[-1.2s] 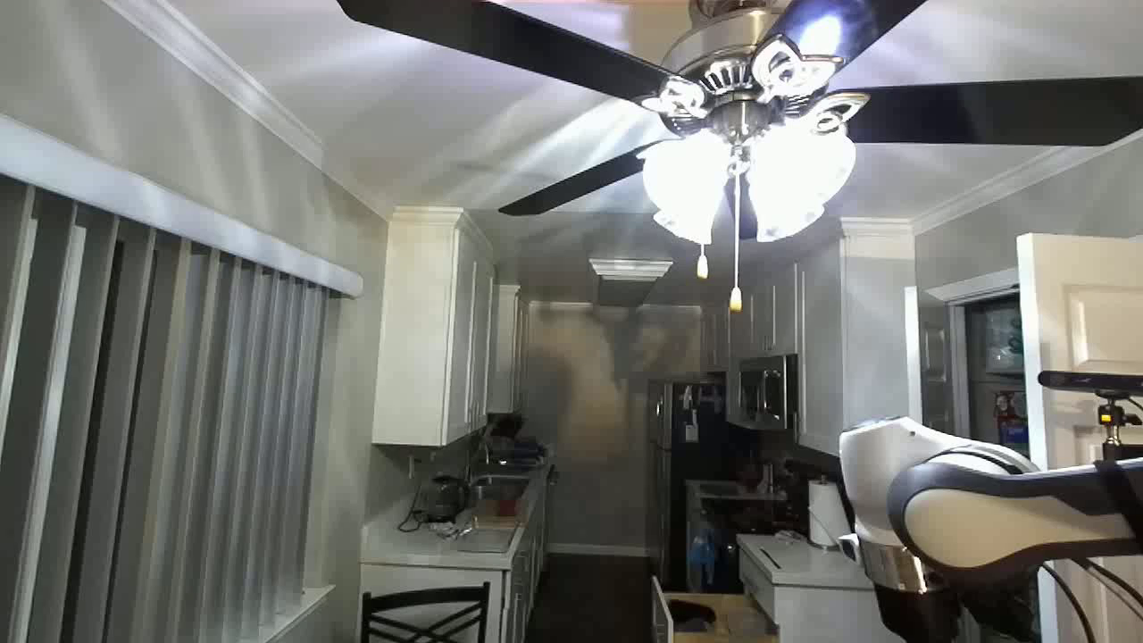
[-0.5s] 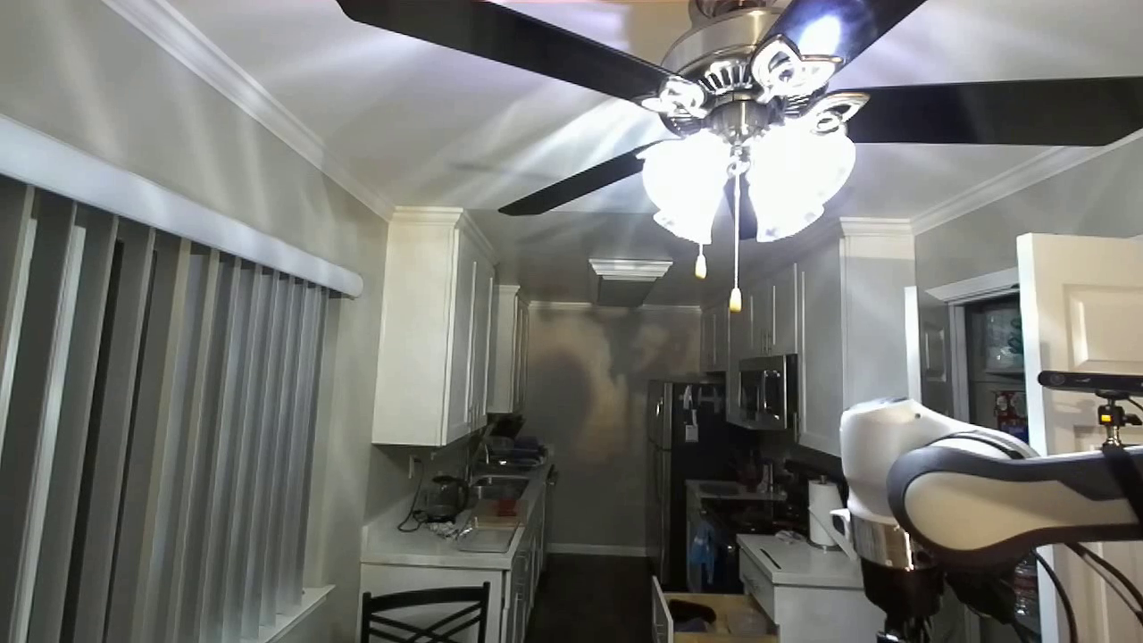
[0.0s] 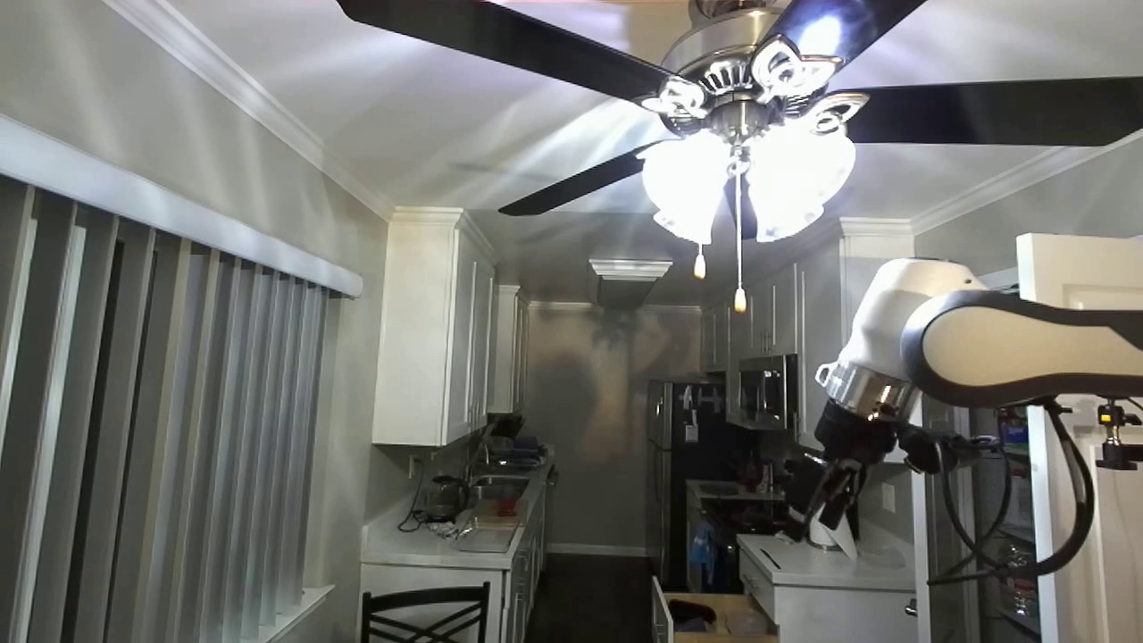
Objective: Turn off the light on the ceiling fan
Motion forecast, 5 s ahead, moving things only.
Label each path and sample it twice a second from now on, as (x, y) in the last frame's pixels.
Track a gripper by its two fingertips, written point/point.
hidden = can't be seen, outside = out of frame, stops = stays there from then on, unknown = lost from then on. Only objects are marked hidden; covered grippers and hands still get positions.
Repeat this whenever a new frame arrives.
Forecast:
gripper: (829, 528)/(795, 538) (804, 482)/(765, 479) (784, 438)/(746, 432) (751, 342)/(715, 332) (750, 294)/(713, 290) (764, 288)/(725, 286) (757, 293)/(723, 292) (737, 294)/(723, 293) (732, 293)/(729, 292) (724, 301)/(722, 301) (724, 304)/(715, 304)

